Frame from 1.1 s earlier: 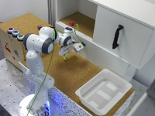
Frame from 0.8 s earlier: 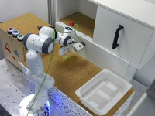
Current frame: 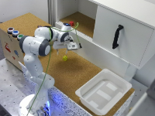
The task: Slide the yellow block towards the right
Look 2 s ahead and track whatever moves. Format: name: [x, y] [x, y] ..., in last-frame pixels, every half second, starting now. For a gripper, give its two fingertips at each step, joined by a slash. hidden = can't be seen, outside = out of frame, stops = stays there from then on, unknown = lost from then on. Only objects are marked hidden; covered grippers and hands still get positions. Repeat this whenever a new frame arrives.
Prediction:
gripper: [67, 50]/[60, 52] [64, 50]/[56, 48] [64, 51]/[57, 48] [62, 52]/[55, 49] [62, 53]/[58, 51]

